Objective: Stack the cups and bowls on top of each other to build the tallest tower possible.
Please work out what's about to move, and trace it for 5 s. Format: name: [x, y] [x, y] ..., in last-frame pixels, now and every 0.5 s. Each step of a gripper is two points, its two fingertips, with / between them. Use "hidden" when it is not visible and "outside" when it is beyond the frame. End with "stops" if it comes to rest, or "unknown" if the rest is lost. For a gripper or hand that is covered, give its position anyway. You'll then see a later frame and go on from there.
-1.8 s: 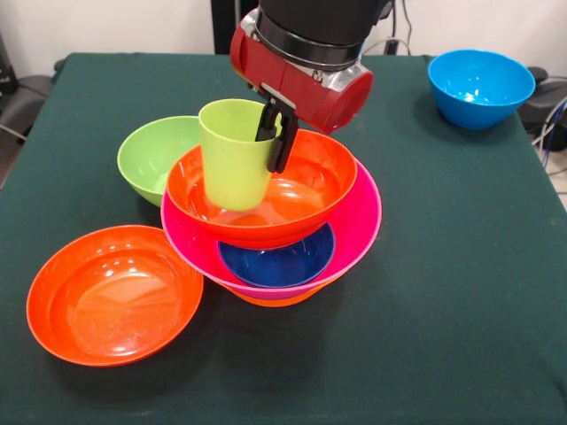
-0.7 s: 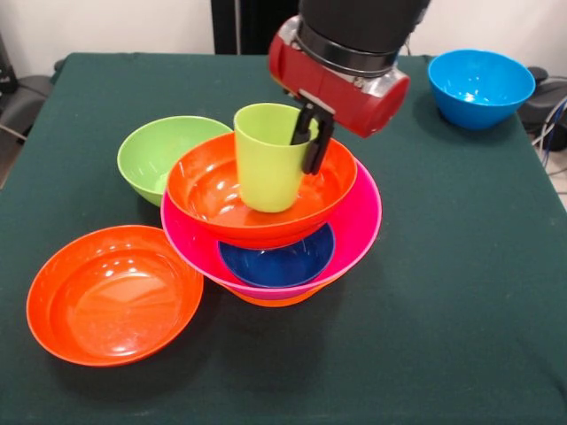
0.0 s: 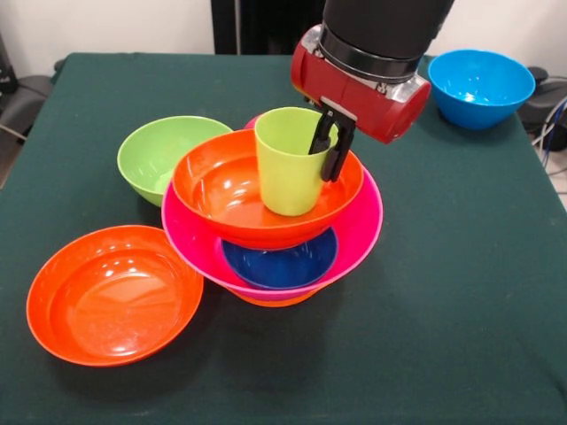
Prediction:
gripper: [324, 177]/[324, 177] [322, 180]/[322, 180] [338, 193]/[302, 170] [338, 193]/[302, 170] [338, 193]/[303, 170] [339, 187]/[302, 164] [346, 151]/[307, 127] [345, 113]/[304, 89] [344, 99]/[302, 74] [402, 81]/[359, 56] [496, 79]/[458, 57]

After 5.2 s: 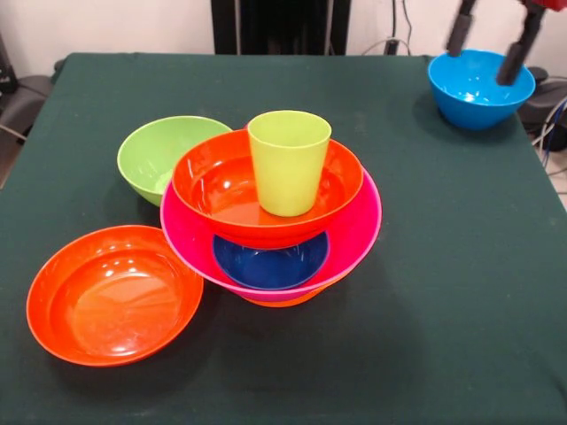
gripper: [505, 80]/[468, 58] [517, 96]/[503, 74] [470, 122]/[466, 101] [427, 130]/[426, 110] [413, 128]/[414, 108] [428, 125]/[427, 104] [430, 119]/[428, 99] [403, 104]/[404, 84] [428, 102]/[428, 80] [493, 113]/[493, 91] outside

